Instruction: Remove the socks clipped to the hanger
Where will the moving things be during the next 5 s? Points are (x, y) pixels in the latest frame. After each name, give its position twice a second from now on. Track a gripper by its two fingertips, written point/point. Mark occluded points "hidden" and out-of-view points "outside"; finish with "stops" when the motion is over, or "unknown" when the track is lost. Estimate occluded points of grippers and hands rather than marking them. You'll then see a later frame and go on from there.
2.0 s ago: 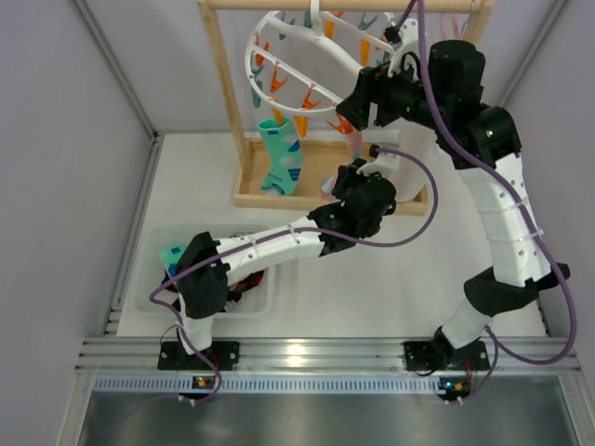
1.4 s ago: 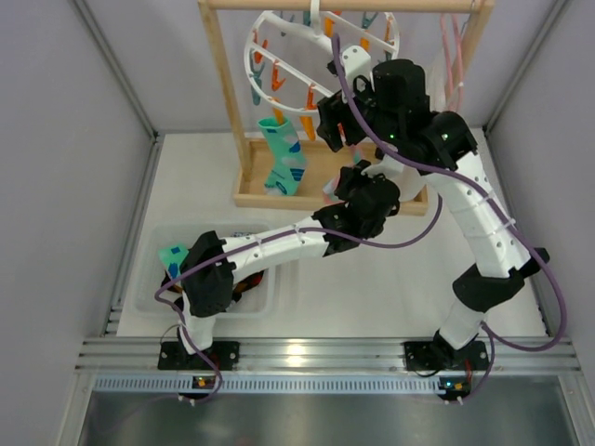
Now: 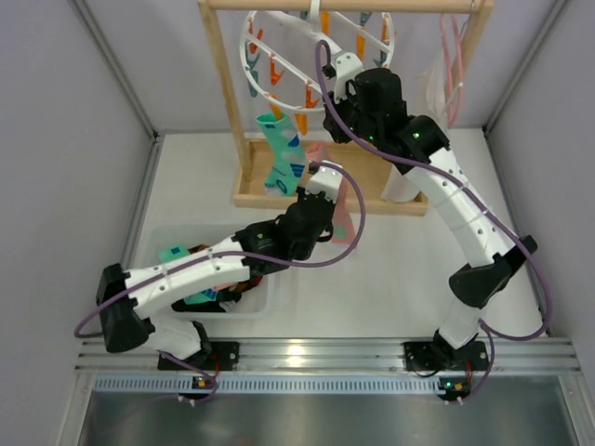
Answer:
pink patterned sock: (331, 193) (261, 195) (187, 212) (172, 248) (195, 273) stops
robot's left gripper: (326, 197)/(326, 197) (258, 202)/(258, 202) (184, 214)/(184, 214) (167, 247)/(167, 247) (206, 288)/(206, 288) (189, 263)/(215, 239) (181, 218)/(212, 197) (250, 177)/(272, 171) (279, 149)/(303, 156) (302, 155)/(302, 155) (306, 157)/(313, 158)
robot's right gripper: (327, 123)/(333, 119) (329, 132)/(363, 118) (343, 151)/(377, 136) (341, 156)/(375, 143) (341, 160)/(374, 146) (345, 160)/(378, 146) (354, 154)/(387, 141) (360, 151)/(394, 137) (367, 158)/(400, 140) (371, 153)/(404, 133) (376, 153)/(410, 135)

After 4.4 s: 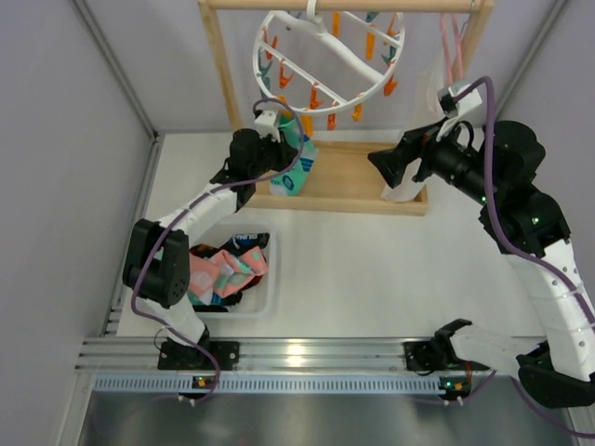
teal patterned sock: (294, 156) (293, 156) (294, 155) (294, 155) (297, 153) (297, 152) (314, 159) (342, 166) (357, 184) (360, 184) (361, 188)
white round clip hanger: (328, 61) (328, 61) (328, 61) (328, 61) (328, 61) (327, 61) (322, 62) (319, 63) (310, 63) stops
robot's left gripper: (298, 152)/(298, 152) (313, 159)/(315, 159) (264, 166)/(292, 168) (281, 162)/(306, 167) (300, 144)/(323, 150) (313, 143)/(314, 144) (326, 158)/(328, 158) (350, 173)/(352, 173) (355, 184)/(356, 185) (358, 178)/(359, 179) (360, 178)/(361, 179)
robot's right gripper: (370, 153)/(404, 133) (376, 153)/(410, 134) (376, 156)/(409, 138) (373, 155)/(406, 137) (360, 140)/(393, 124) (358, 141)/(390, 124) (369, 140)/(402, 123) (368, 124)/(400, 112) (350, 118)/(390, 106) (341, 129)/(371, 114) (341, 121)/(347, 117)

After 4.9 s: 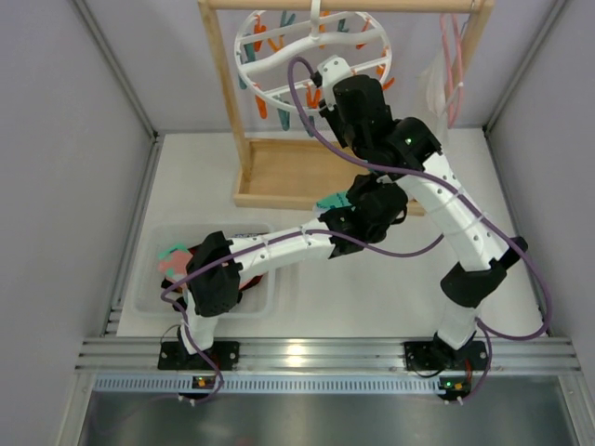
teal patterned sock: (360, 184) (358, 211) (289, 217) (235, 233) (221, 255) (227, 270) stops
robot's left gripper: (359, 177)/(360, 178) (345, 210)/(346, 211) (291, 207)/(293, 208) (235, 232)/(237, 232) (217, 262)/(218, 261) (227, 284)/(228, 283) (224, 283)/(241, 268) (198, 263)/(226, 241) (164, 213)/(202, 201) (140, 218)/(183, 211) (136, 225)/(180, 221)
robot's right gripper: (341, 124)/(350, 118) (331, 126)/(353, 114) (341, 125)/(381, 111) (355, 142)/(393, 129) (351, 159)/(387, 146) (354, 172)/(389, 158) (360, 184)/(394, 168) (365, 176)/(401, 160) (398, 170)/(441, 167) (434, 206)/(480, 206) (456, 222)/(503, 225)

